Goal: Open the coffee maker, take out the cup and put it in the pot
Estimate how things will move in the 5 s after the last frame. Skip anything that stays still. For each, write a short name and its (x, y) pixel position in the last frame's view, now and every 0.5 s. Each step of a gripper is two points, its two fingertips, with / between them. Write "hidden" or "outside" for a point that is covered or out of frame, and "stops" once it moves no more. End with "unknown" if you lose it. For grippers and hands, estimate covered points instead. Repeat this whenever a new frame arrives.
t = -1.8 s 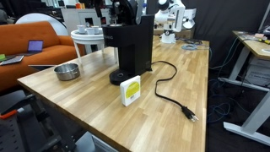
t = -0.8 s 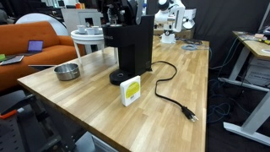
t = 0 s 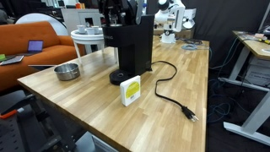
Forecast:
white coffee pod: (116, 27) (116, 27) (116, 27) (117, 27) (117, 25) (117, 23) stops
gripper: (122, 24)/(109, 25) (118, 27)/(112, 27) (114, 26)/(113, 26) (114, 26)/(113, 26) (114, 25)/(113, 25) (116, 13)/(116, 14) (115, 6)/(115, 7) (115, 10)/(111, 11) (122, 10)/(111, 11) (122, 18)/(109, 19) (122, 21)/(109, 22)

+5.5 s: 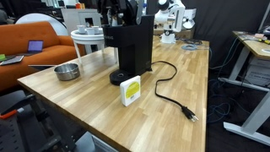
white coffee pod: (116, 22) (116, 22) (116, 22) (116, 21) (116, 20) (110, 7) (90, 4) (74, 9) (65, 18) (64, 26) (61, 32)
gripper: (120, 25)/(107, 25) (120, 26)/(108, 25) (122, 27)/(110, 26) (122, 26)/(115, 25) (122, 25)/(115, 24) (117, 8)/(109, 9) (97, 3)/(89, 4) (82, 10)/(74, 11) (73, 20)/(65, 20) (74, 28)/(66, 27) (68, 33)/(60, 32)

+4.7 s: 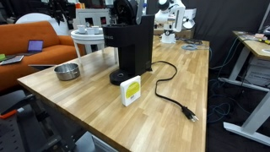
white coffee pod: (63, 29) (60, 34) (61, 39) (61, 43) (59, 44) (52, 47) (51, 52) (54, 56) (56, 60) (60, 65) (64, 70)
gripper: (71, 29)/(63, 28) (68, 36)/(60, 34) (66, 42)/(58, 41) (69, 44)/(61, 44) (67, 45)/(58, 44) (59, 49)/(50, 47) (58, 54)/(48, 52) (62, 58)/(52, 56) (63, 62)/(54, 59) (65, 64)/(56, 62) (67, 65)/(58, 62)

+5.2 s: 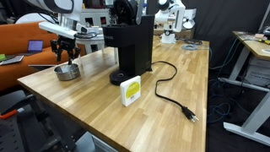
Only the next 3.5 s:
gripper: (69, 64)/(59, 61) (73, 63)/(57, 58) (69, 48)/(52, 44) (59, 37)/(40, 33) (57, 36)/(38, 32) stops

